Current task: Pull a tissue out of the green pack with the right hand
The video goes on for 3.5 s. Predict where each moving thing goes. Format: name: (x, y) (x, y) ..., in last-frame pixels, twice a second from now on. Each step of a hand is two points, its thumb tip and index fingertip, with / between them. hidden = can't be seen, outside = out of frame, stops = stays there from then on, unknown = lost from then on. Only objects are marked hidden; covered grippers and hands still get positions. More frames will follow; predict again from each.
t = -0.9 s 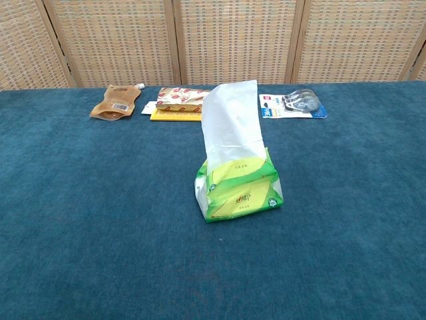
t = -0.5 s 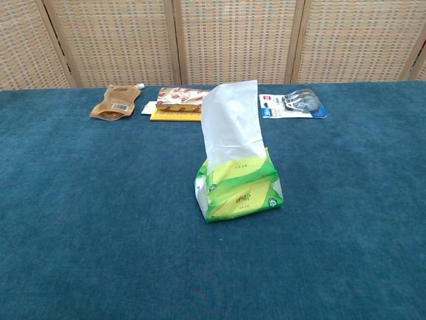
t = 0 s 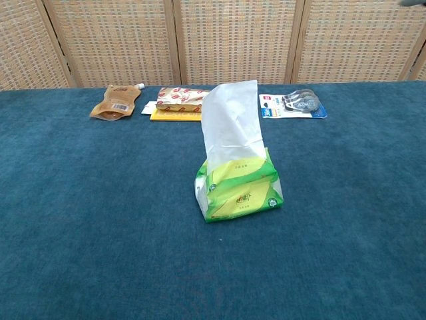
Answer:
white tissue: (232, 124) (232, 124) (232, 123) (254, 79) (335, 13) (360, 115) (356, 192) (357, 195)
right robot hand: (425, 70)/(400, 3) (278, 129)/(220, 57) (222, 119)/(208, 97) (238, 28)/(226, 31) outside (343, 91)/(326, 79) (362, 154)/(324, 87) (425, 107)/(407, 35)

